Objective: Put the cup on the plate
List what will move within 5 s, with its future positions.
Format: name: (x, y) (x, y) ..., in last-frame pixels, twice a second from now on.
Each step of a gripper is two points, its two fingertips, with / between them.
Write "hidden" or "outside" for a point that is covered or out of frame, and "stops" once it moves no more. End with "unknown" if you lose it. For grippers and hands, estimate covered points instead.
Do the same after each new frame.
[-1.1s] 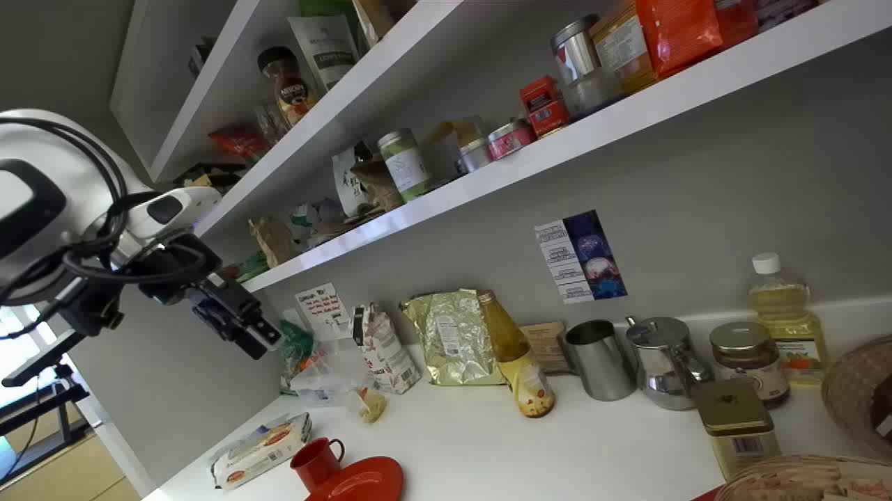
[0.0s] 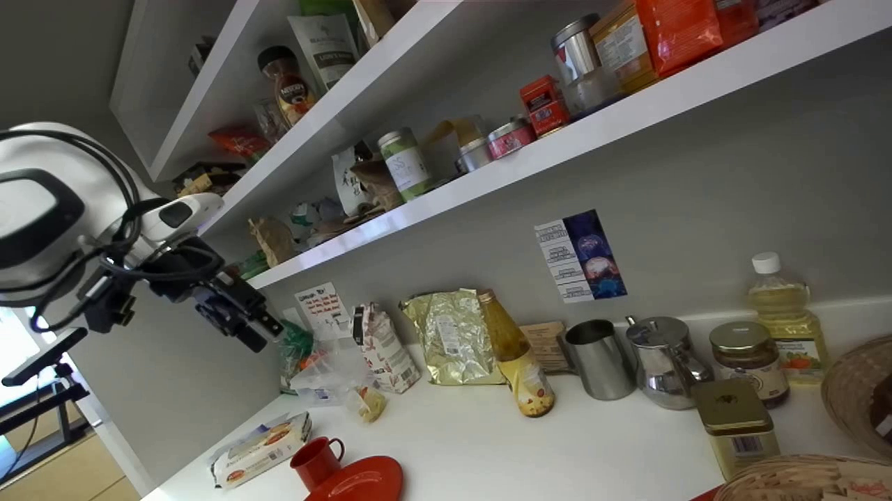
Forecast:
gripper: (284, 338)/(266, 349) (284, 329)/(260, 343) (268, 362)/(240, 376) (266, 412)/(242, 423) (289, 419)/(271, 424) (307, 421)/(291, 422) (306, 446)/(290, 446) (307, 458)/(291, 458) (309, 464)/(293, 465) (316, 456)/(301, 457) (323, 464)/(308, 464)

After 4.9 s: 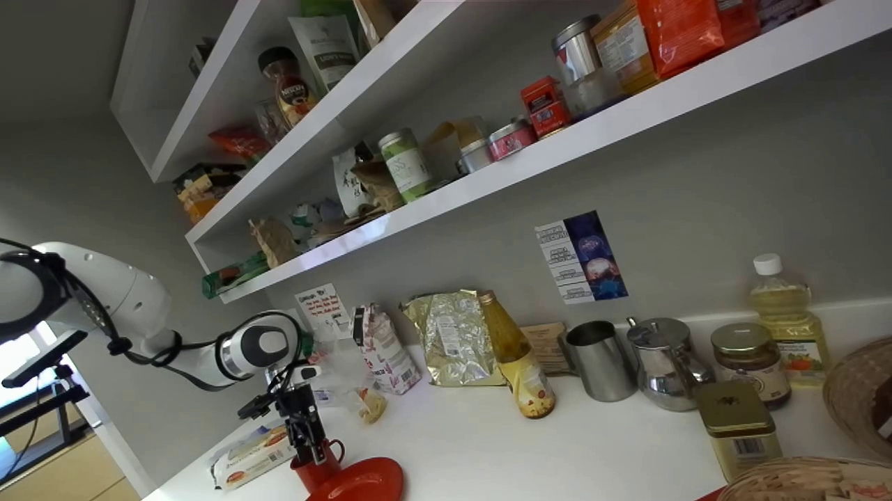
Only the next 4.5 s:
red cup: (318, 463) (318, 466) (320, 466) (326, 464) (332, 462) (330, 462) (340, 459) (338, 471) (335, 483) (333, 493)
gripper: (321, 463)/(307, 463) (326, 468)/(319, 468) (324, 463)/(322, 462) (329, 458)/(328, 458) (331, 455)/(330, 455) (327, 454)/(326, 454) (335, 455)/(334, 454) (335, 497)/(333, 497) stops

